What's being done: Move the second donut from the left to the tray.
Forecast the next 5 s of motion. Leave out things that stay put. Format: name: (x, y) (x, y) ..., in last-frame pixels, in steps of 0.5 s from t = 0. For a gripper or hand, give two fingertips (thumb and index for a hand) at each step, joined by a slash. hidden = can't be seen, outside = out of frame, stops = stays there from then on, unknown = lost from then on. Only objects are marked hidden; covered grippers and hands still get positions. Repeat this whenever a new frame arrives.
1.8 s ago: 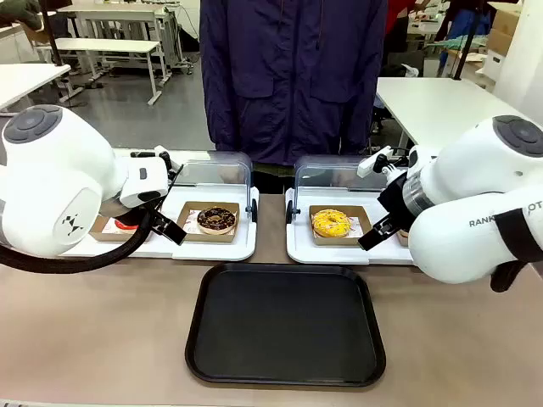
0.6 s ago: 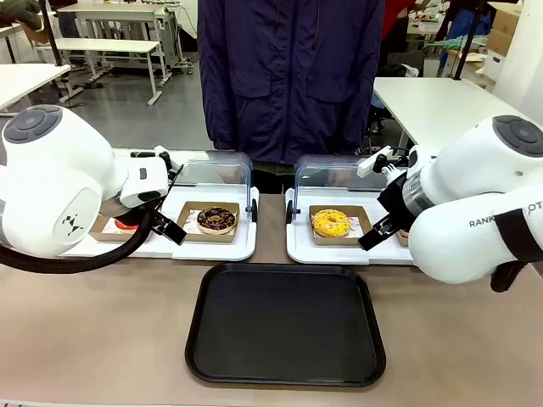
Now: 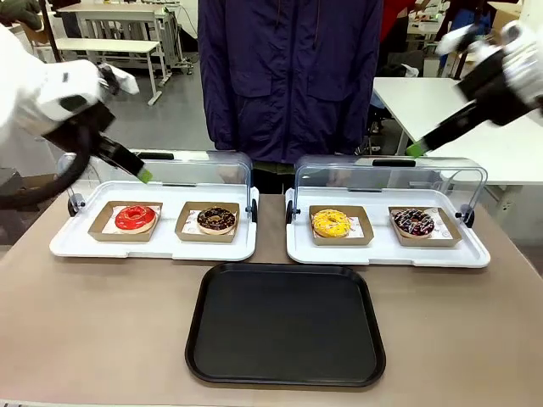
robot's left gripper: (146, 178)/(120, 163) (66, 146)/(56, 130) (40, 145)/(38, 129) (38, 147)/(36, 128) stops
robot's right gripper: (435, 138)/(410, 152) outside outside outside stops

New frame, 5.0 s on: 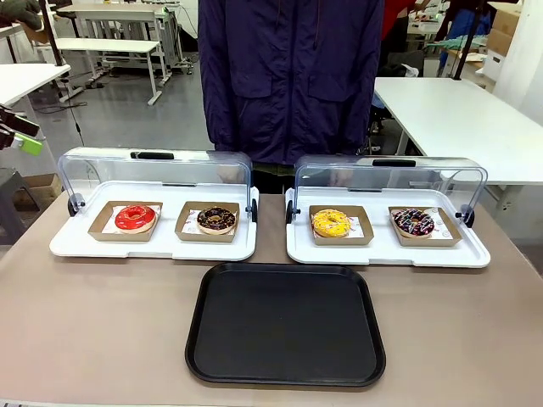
hand on the left: (237, 179)/(231, 185) (237, 179)/(231, 185) (237, 179)/(231, 185) (237, 179)/(231, 185) (237, 179)/(231, 185) (237, 179)/(231, 185) (240, 172)/(236, 182) (229, 129)/(229, 145) (219, 124)/(217, 145) (217, 134)/(213, 158) (215, 134)/(213, 158)
hand on the right: (333, 181)/(337, 187) (331, 181)/(336, 187) (331, 181)/(335, 187) (331, 181)/(335, 187) (331, 181)/(335, 187) (331, 181)/(335, 187) (331, 181)/(335, 187) (329, 181)/(333, 187) (327, 180)/(332, 187) (321, 177)/(325, 184) (316, 173)/(319, 181)

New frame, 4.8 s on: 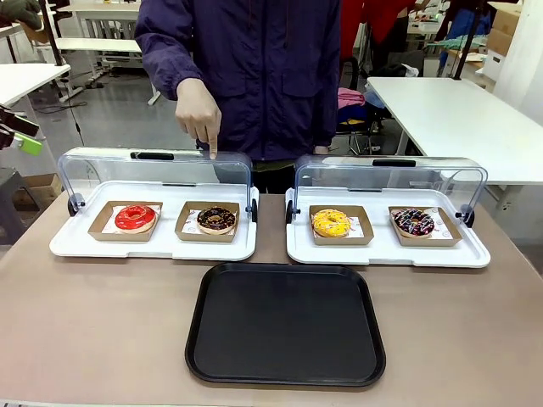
hand on the right: (313, 172)/(316, 181) (321, 174)/(324, 182) (329, 176)/(332, 185) (337, 179)/(341, 187) stops
robot's left gripper: (37, 149)/(35, 130) (37, 149)/(35, 130) (71, 153)/(76, 131) (122, 199)/(141, 174) (160, 226)/(173, 198) (170, 231)/(180, 203) (172, 236)/(182, 208) (180, 240)/(188, 212) (180, 242)/(188, 214) (180, 242)/(188, 215) (185, 243)/(191, 222)

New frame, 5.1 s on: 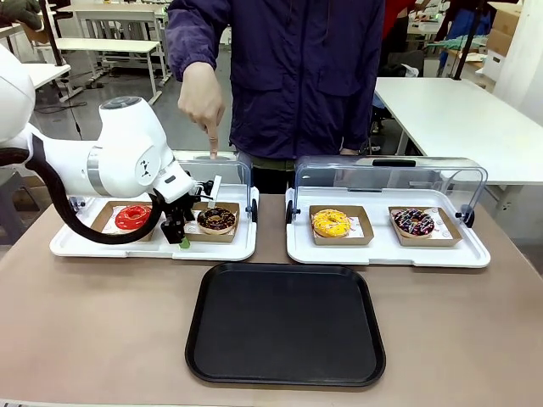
chocolate sprinkle donut in cardboard box: (209, 221) (210, 220) (210, 220) (210, 219) (210, 216) (210, 213) (211, 212) (217, 225) (233, 242) (264, 264) (280, 290)
hand on the left: (216, 129)/(214, 158) (216, 129)/(214, 158) (227, 133)/(227, 152) (241, 161)/(239, 170) (244, 177)/(239, 185) stops
robot's left gripper: (188, 238)/(190, 230) (186, 242)/(189, 231) (188, 238)/(188, 237) (189, 237)/(189, 237) (193, 226)/(193, 225) (187, 217)/(188, 216) (187, 234)/(187, 233) (197, 259)/(197, 258) (194, 257)/(195, 257) (239, 291)/(239, 290) (261, 324)/(261, 323)

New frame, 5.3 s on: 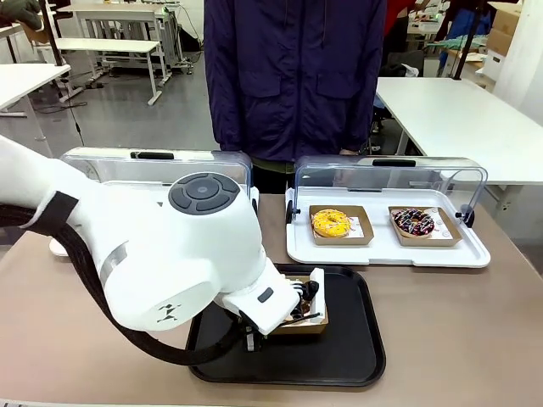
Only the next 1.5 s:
robot's left gripper: (263, 336)/(263, 335) (262, 358)/(264, 328) (267, 358)/(267, 314) (255, 338)/(255, 291)

